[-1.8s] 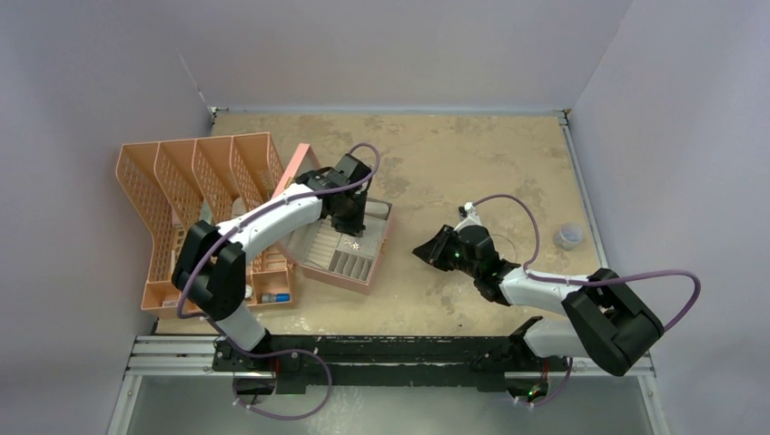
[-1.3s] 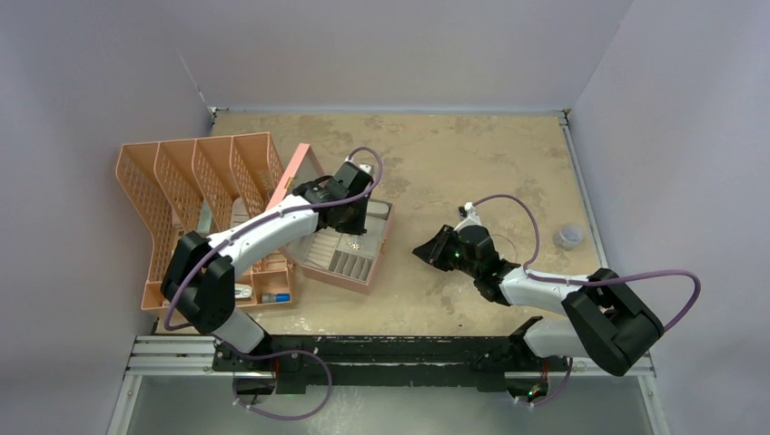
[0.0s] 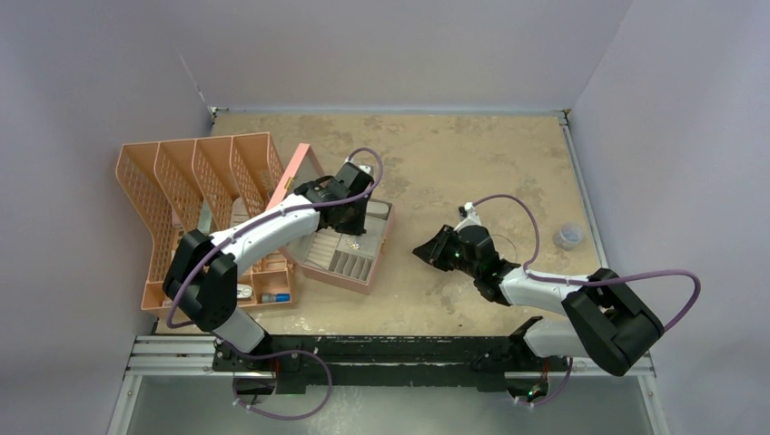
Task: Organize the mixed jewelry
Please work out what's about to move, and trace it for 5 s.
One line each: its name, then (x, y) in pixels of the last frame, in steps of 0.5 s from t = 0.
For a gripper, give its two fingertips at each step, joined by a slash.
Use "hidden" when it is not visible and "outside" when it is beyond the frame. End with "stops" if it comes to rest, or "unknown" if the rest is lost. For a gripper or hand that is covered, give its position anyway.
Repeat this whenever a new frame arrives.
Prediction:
robot's left gripper: (357, 232)/(361, 232) (357, 232)/(361, 233) (357, 231)/(361, 231) (358, 229)/(362, 230) (357, 231)/(361, 231) (357, 231)/(361, 232) (358, 232)/(361, 233) (358, 233)/(362, 233) (358, 233)/(363, 233) (358, 233)/(366, 234) (342, 214)/(366, 215)

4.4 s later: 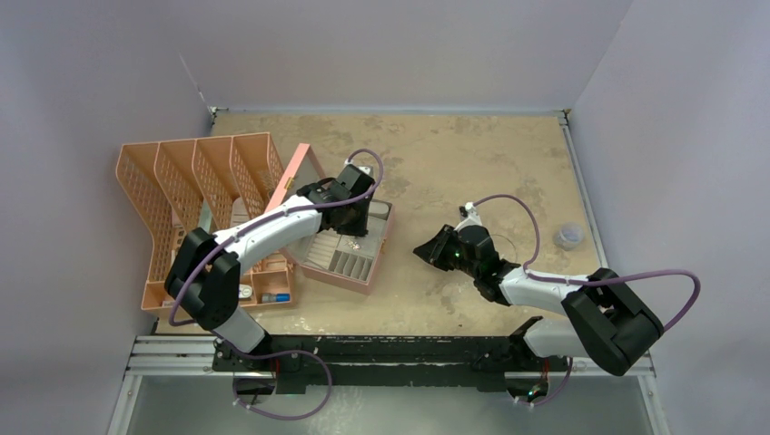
thin silver necklace: (491, 255) (491, 255) (491, 255) (491, 255) (491, 255) (491, 255) (491, 258) (491, 262) (479, 263) (469, 262) (463, 261)
robot's left gripper: (358, 233)/(365, 233) (344, 222)/(365, 223) (321, 182)/(356, 184) (278, 168)/(316, 167) (277, 172)/(314, 170) (298, 171)/(330, 175) (344, 206)/(361, 215) (348, 212)/(364, 221) (349, 218)/(365, 226) (349, 221)/(365, 228) (354, 225)/(368, 228)
robot's right gripper: (415, 249)/(418, 250) (415, 249)/(418, 250) (415, 249)/(418, 250) (415, 249)/(418, 250) (418, 247)/(422, 249) (457, 223)/(468, 230) (476, 245)/(488, 254) (471, 245)/(480, 250) (462, 248)/(464, 249) (444, 248)/(444, 248) (437, 229)/(437, 229)

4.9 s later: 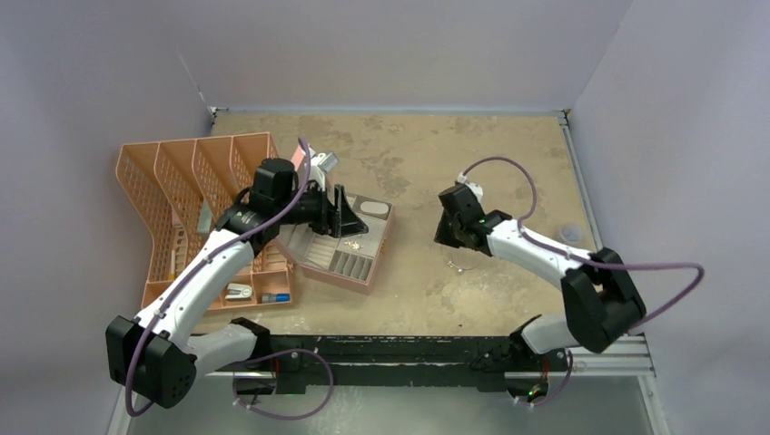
thin silver necklace: (463, 261) (462, 261) (460, 262) (456, 268) (451, 278) (447, 283) (438, 279) (430, 258) (425, 245) (422, 246) (411, 241)
robot's left gripper: (352, 223)/(367, 228) (357, 223)/(371, 224) (356, 224)/(371, 224) (356, 224)/(370, 224) (355, 226)/(370, 226) (355, 226)/(370, 226) (360, 225)/(374, 221) (394, 225)/(410, 220) (415, 230)/(429, 225) (427, 232)/(428, 232) (417, 222)/(418, 222)
robot's right gripper: (439, 238)/(439, 238) (441, 246)/(452, 249) (438, 252)/(453, 255) (432, 265)/(446, 267) (429, 275)/(434, 275) (428, 275)/(428, 275) (424, 262)/(424, 262) (422, 248)/(422, 248) (420, 245)/(420, 245) (417, 246)/(417, 246) (410, 238)/(419, 237)

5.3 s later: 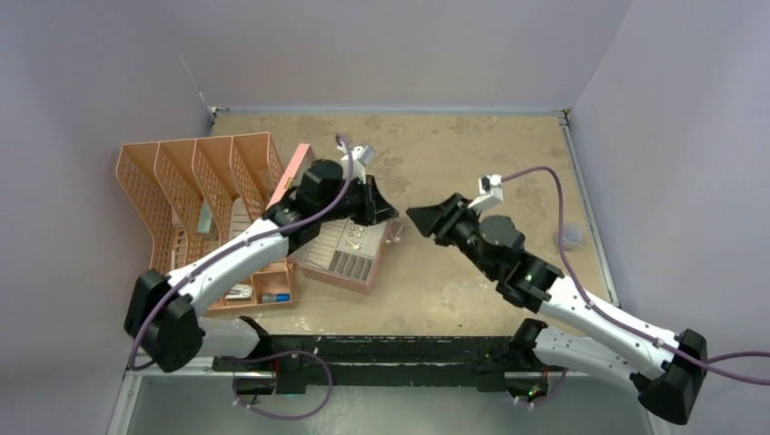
thin silver necklace: (395, 231) (366, 215) (359, 214) (356, 213) (343, 210) (316, 218) (300, 221) stops
robot's left gripper: (396, 213)/(397, 213) (363, 205)/(364, 205) (357, 209)/(358, 210) (355, 209)/(357, 209) (320, 211)/(343, 213) (266, 178)/(291, 174) (261, 181)/(287, 177) stops
robot's right gripper: (408, 210)/(418, 213) (363, 183)/(374, 192) (353, 193)/(359, 199) (352, 193)/(352, 193) (347, 188)/(347, 188) (303, 200)/(303, 200) (290, 204)/(290, 204) (294, 208)/(294, 208) (298, 207)/(298, 207) stops

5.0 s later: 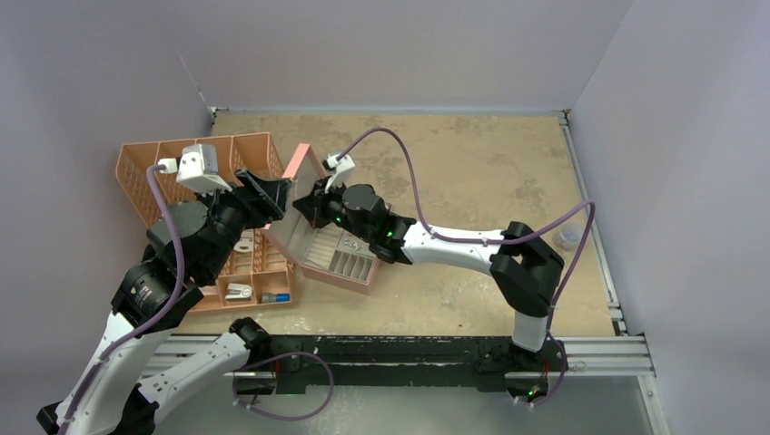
robot's left gripper: (262, 183)/(289, 178) (262, 183)/(289, 178) (262, 184)/(289, 179) (262, 184)/(289, 179) (262, 184)/(288, 179) (261, 184)/(287, 179) (261, 184)/(287, 179) (261, 184)/(288, 179) (284, 186)/(313, 184) (303, 193)/(331, 192) (310, 203)/(336, 202)
robot's right gripper: (295, 201)/(295, 201) (289, 201)/(289, 201) (295, 209)/(295, 209) (294, 201)/(294, 201) (293, 201)/(293, 201) (288, 206)/(288, 206) (283, 210)/(283, 210) (284, 218)/(296, 213) (316, 193)/(327, 194) (322, 181)/(331, 185) (316, 185)/(324, 188)

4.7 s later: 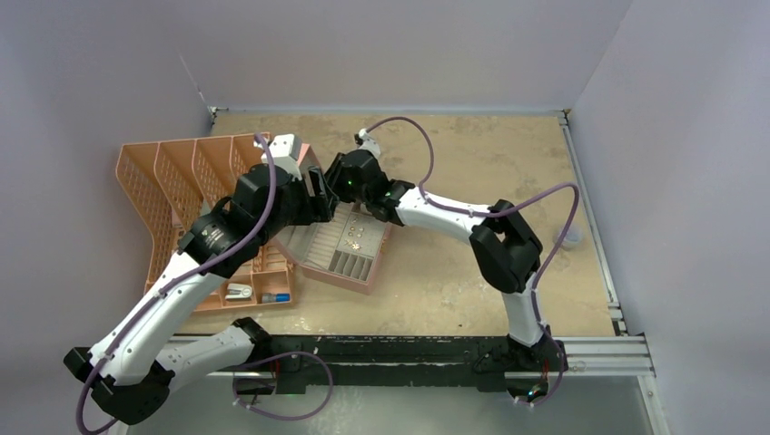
robot's left gripper: (309, 199)/(337, 198) (308, 204)/(334, 204) (315, 207)/(336, 208) (317, 203)/(336, 204) (310, 209)/(326, 208) (308, 208)/(324, 206) (306, 208)/(319, 207) (306, 210)/(318, 209) (312, 203)/(324, 202) stops
robot's right gripper: (318, 183)/(327, 186) (316, 187)/(323, 189) (317, 193)/(322, 194) (321, 195)/(322, 195) (326, 197)/(326, 197) (328, 199)/(328, 199) (324, 203)/(324, 203) (325, 198)/(327, 199) (325, 184)/(331, 186) (319, 188)/(324, 189) (319, 192)/(323, 193)

